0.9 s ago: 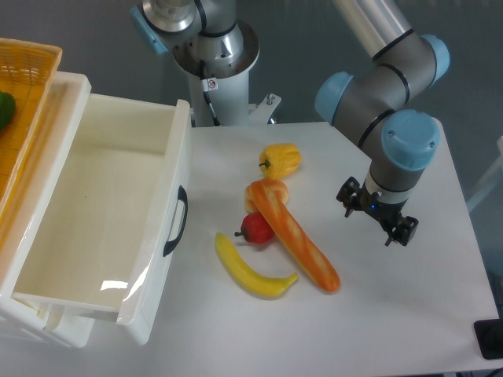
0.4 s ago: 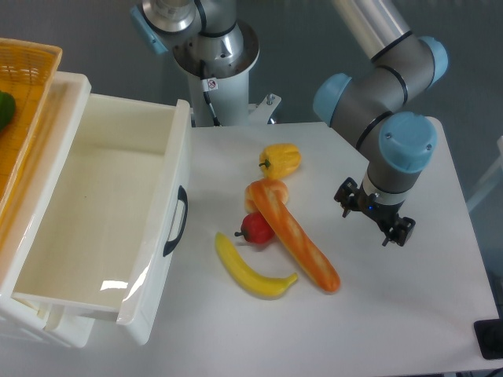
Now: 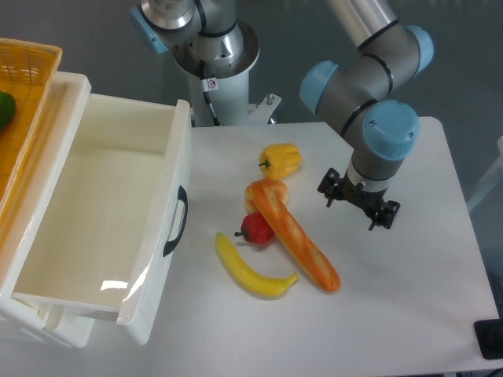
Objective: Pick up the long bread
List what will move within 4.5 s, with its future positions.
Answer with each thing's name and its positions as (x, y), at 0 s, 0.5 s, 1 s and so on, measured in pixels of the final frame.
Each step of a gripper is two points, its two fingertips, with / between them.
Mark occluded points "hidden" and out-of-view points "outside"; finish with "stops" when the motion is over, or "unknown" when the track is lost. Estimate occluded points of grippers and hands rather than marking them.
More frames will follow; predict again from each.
long baguette bread: (294, 236) (294, 236) (294, 236) (294, 236) (294, 236) (294, 235) (297, 235) (307, 234) (325, 225) (342, 216)
gripper: (370, 223)/(333, 200) (351, 230)/(308, 223) (348, 247)/(308, 258) (337, 250)/(298, 263) (334, 250)/(301, 261) (332, 252)/(298, 263) (318, 257)/(310, 260) (321, 258)/(321, 258) (342, 259)/(342, 259) (349, 237)/(349, 237)

